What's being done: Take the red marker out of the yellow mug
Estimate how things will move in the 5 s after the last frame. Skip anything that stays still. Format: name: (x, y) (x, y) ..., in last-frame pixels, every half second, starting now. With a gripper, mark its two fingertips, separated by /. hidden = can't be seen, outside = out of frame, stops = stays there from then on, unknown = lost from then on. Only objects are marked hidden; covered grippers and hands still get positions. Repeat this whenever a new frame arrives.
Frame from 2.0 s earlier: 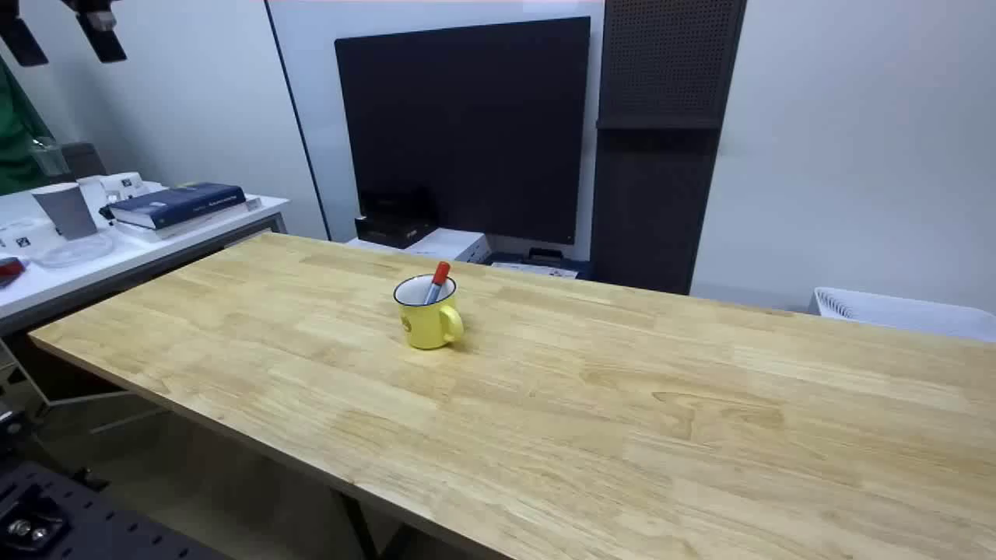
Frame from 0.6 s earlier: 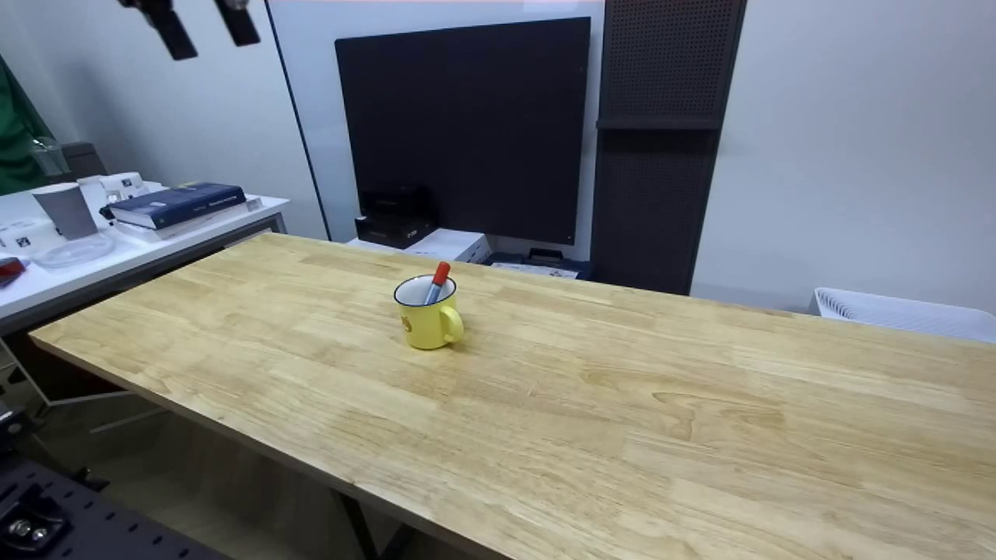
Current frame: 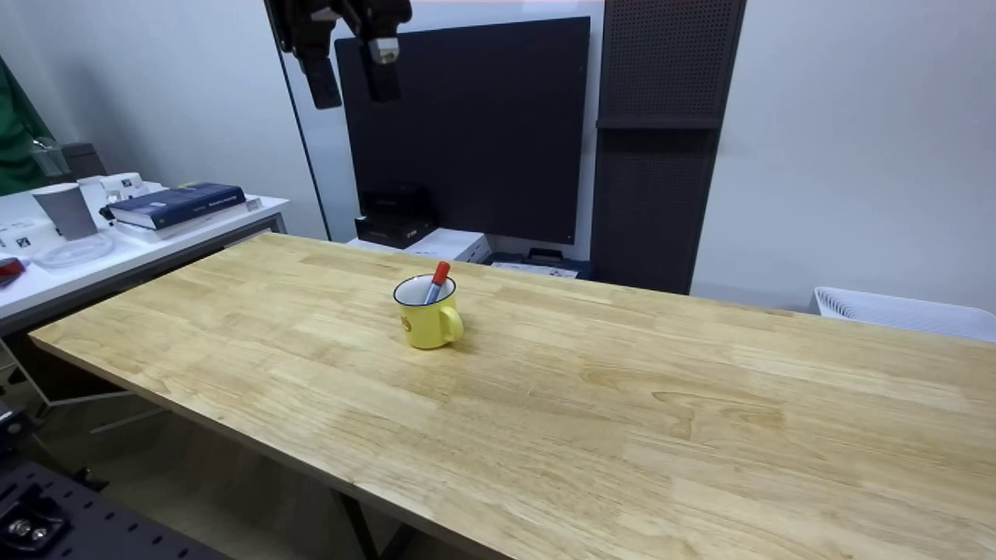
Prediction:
gripper: (389, 97)/(335, 104) (410, 104)/(355, 113) (511, 165)/(451, 163) (492, 210)/(434, 201) (496, 214)/(437, 207) (493, 231)/(438, 229) (487, 244)/(439, 243) (481, 248)/(433, 247) (461, 253)/(414, 252) (452, 270)/(409, 265) (444, 275)/(407, 268)

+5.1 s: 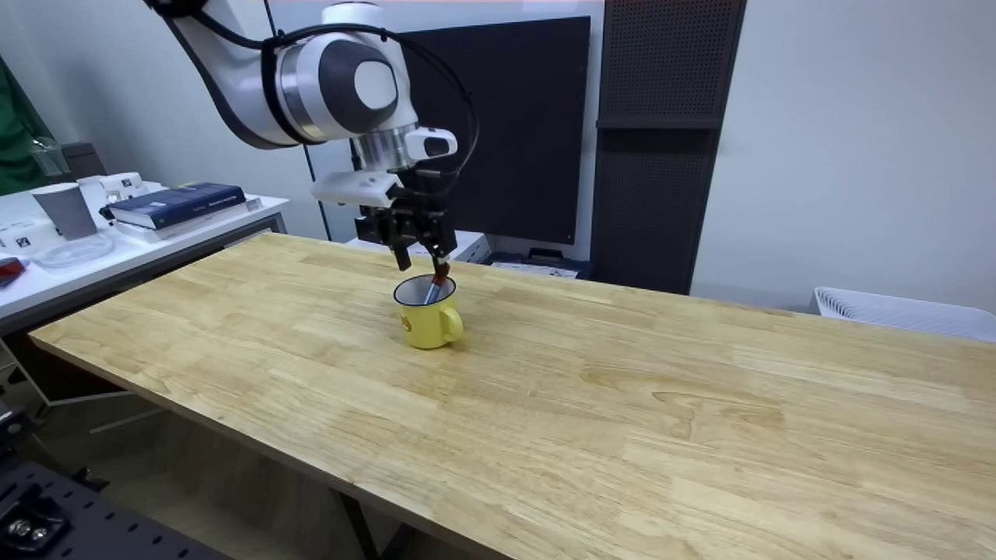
red-capped marker: (430, 299) (430, 299) (430, 299) (430, 299) (430, 299) (434, 300) (436, 293) (432, 276) (410, 252) (373, 232) (375, 257)
gripper: (442, 275)/(407, 268) (448, 281)/(433, 278) (454, 276)/(428, 271) (462, 259)/(417, 255) (462, 267)/(416, 263) (460, 280)/(434, 277) (452, 278)/(441, 277) (447, 264)/(436, 263) (419, 211)/(407, 212) (376, 193)/(364, 192) (395, 240)/(383, 238)

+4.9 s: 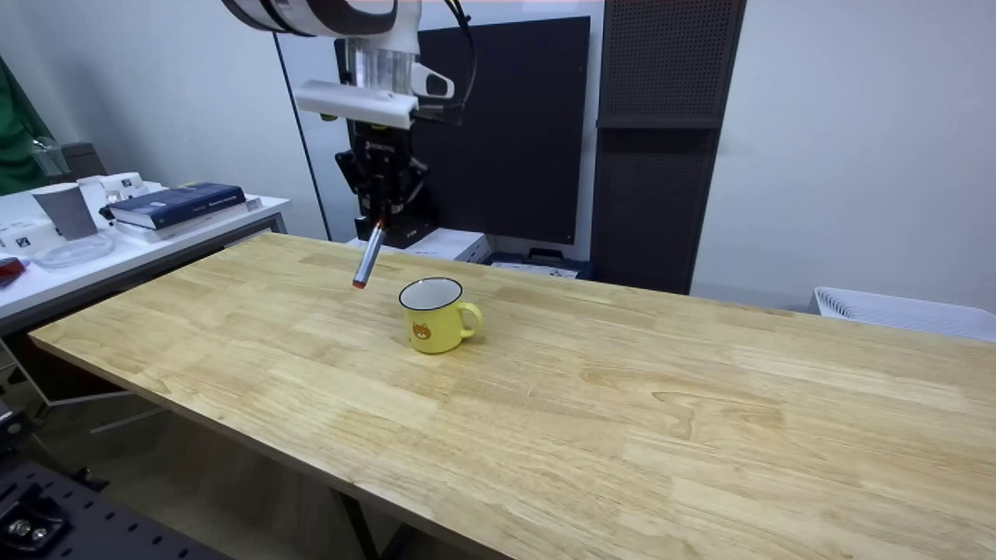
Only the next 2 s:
red-capped marker: (372, 247) (382, 284) (383, 300) (383, 309) (382, 320)
gripper: (390, 226)/(378, 223) (398, 265)/(386, 263) (396, 280)/(385, 279) (395, 290)/(384, 289) (399, 295)/(385, 293)

